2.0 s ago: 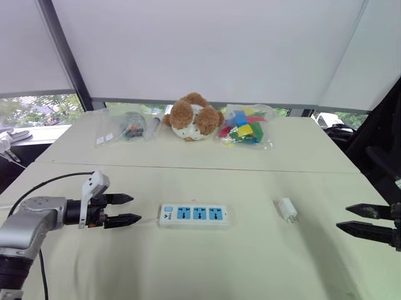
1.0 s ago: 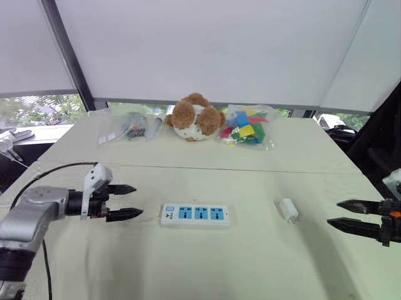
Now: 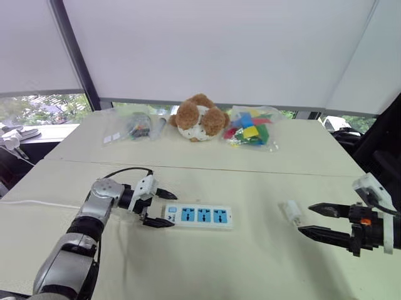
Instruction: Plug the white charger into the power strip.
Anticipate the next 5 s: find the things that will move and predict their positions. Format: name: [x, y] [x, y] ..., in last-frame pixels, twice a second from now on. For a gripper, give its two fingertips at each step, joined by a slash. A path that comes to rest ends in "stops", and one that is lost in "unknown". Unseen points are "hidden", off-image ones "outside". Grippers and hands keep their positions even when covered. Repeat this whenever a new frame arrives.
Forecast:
white power strip: [198, 217] [198, 214] [198, 215] [202, 217] [211, 220] [216, 222] [217, 222] [217, 223] [218, 224] [215, 223] [212, 223]
white charger: [293, 212] [293, 212] [293, 213] [294, 213] [295, 213] [295, 213] [290, 203] [277, 180] [265, 157] [241, 186] [233, 202]
left gripper: [175, 224]/[178, 199] [176, 222]/[178, 202] [176, 229]/[176, 202] [179, 233]/[177, 205] [188, 235]/[185, 210] [193, 239]/[189, 213] [195, 240]/[190, 214] [194, 239]/[191, 213] [193, 238]/[191, 212] [190, 235]/[191, 209] [187, 234]/[189, 209]
right gripper: [298, 229]/[308, 208] [302, 226]/[312, 205] [302, 225]/[312, 204] [300, 220]/[310, 202] [295, 207]/[305, 198] [288, 199]/[297, 196] [281, 193]/[288, 190] [269, 176]/[276, 171] [257, 159]/[263, 152] [234, 189]/[241, 181] [225, 205]/[233, 198]

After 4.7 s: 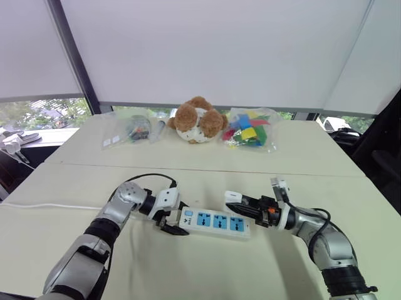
white power strip: [214, 223] [211, 224] [208, 224] [206, 224] [206, 225] [206, 225] [206, 227] [205, 229] [205, 231] [207, 233] [210, 233]
white charger: [233, 201] [233, 203] [234, 206] [233, 208] [230, 209] [230, 212] [229, 214] [228, 217] [228, 220] [231, 222] [234, 223]
left gripper: [189, 234]/[191, 209] [186, 234]/[188, 210] [183, 235]/[184, 211] [181, 236]/[182, 211] [181, 236]/[183, 212] [182, 237]/[183, 212] [181, 239]/[182, 214] [181, 241]/[181, 215] [181, 243]/[181, 217] [183, 245]/[182, 219] [184, 244]/[185, 218]
right gripper: [225, 204]/[232, 196] [226, 207]/[233, 199] [226, 210]/[233, 202] [226, 211]/[233, 203] [224, 212]/[231, 204] [223, 215]/[230, 206] [222, 218]/[228, 209] [221, 221]/[227, 211] [222, 224]/[228, 213] [224, 227]/[231, 216] [239, 241]/[242, 216]

